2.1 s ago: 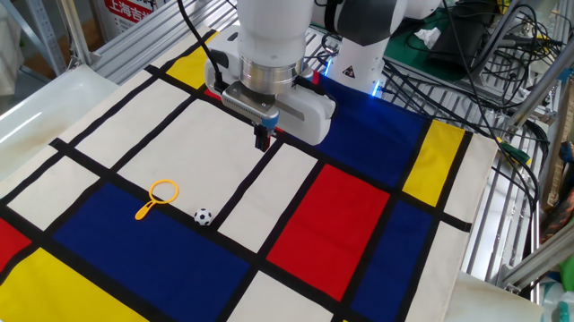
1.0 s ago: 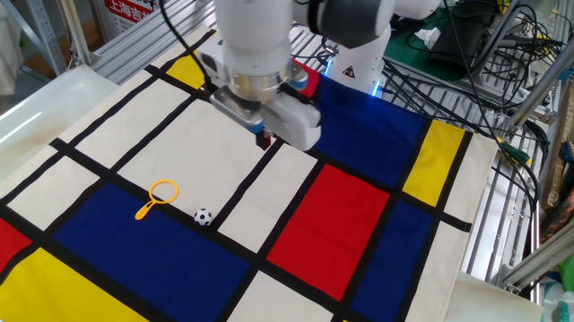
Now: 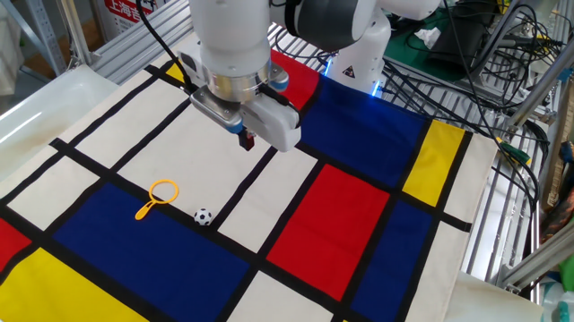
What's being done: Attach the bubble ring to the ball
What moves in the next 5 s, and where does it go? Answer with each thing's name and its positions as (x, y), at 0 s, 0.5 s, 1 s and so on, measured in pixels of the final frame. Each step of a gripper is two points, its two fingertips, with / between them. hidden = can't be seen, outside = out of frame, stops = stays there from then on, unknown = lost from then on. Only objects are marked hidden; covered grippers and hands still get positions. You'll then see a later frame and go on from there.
gripper: (246, 146)/(246, 146) (243, 147)/(243, 147) (241, 148)/(241, 148) (242, 148)/(242, 148) (242, 148)/(242, 148) (239, 151)/(239, 151) (220, 163)/(220, 163) (206, 168)/(206, 168) (196, 171)/(196, 171) (192, 173)/(192, 173) (185, 177)/(185, 177)

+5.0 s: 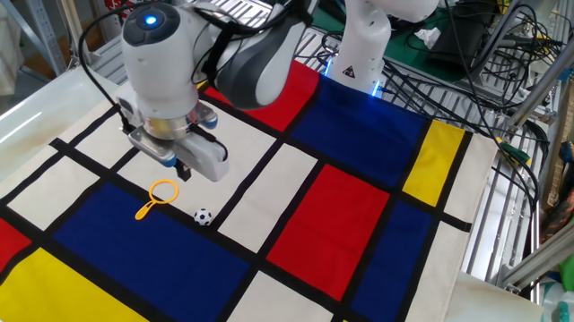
gripper: (185, 177)/(185, 177) (178, 179)/(178, 179) (174, 180)/(174, 180) (175, 180)/(175, 180) (174, 179)/(174, 179) (170, 183)/(170, 183) (166, 186)/(166, 186) (149, 194)/(149, 194) (147, 198)/(147, 198) (146, 204)/(146, 204) (143, 208)/(143, 208)

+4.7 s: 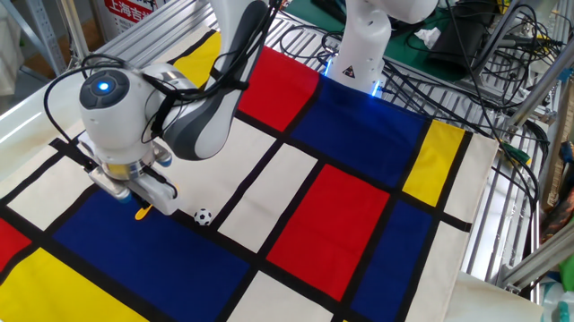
gripper: (144, 206)/(144, 206) (143, 208)/(143, 208) (143, 208)/(143, 208) (143, 208)/(143, 208) (143, 208)/(143, 208) (133, 200)/(155, 216) (130, 200)/(158, 221) stops

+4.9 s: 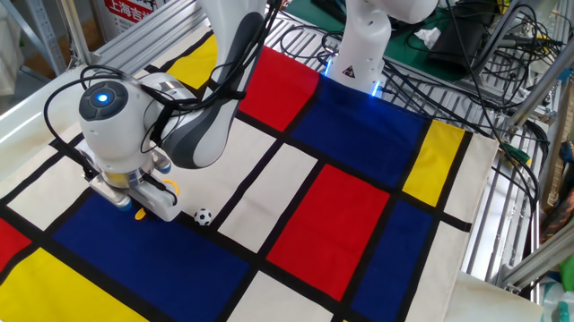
gripper: (130, 201)/(159, 222) (130, 201)/(159, 222) (144, 211)/(144, 211) (144, 211)/(144, 211) (144, 211)/(144, 211) (144, 211)/(144, 211) (144, 211)/(144, 211) (132, 201)/(160, 223) stops

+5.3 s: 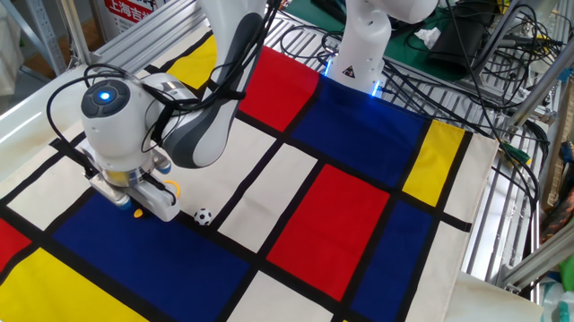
yellow bubble ring wand: (159, 198) (160, 199) (160, 198) (161, 195) (160, 188) (169, 187) (176, 191) (178, 195) (180, 200) (183, 206) (185, 211)
gripper: (131, 202)/(159, 224) (131, 202)/(159, 224) (131, 202)/(159, 224) (145, 208)/(147, 210) (144, 200)/(146, 202) (152, 198)/(155, 201) (157, 198)/(159, 201) (165, 202)/(166, 205) (171, 207)/(172, 211) (172, 215)/(173, 219) (172, 219)/(173, 222)

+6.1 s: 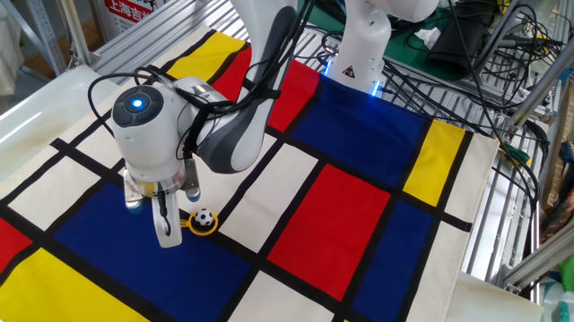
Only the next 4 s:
gripper: (173, 221)/(173, 224) (173, 221)/(173, 224) (173, 219)/(173, 226) (172, 203)/(181, 236) (179, 194)/(192, 226) (182, 182)/(199, 212) (178, 169)/(198, 198) (178, 164)/(198, 192) (175, 165)/(198, 191)

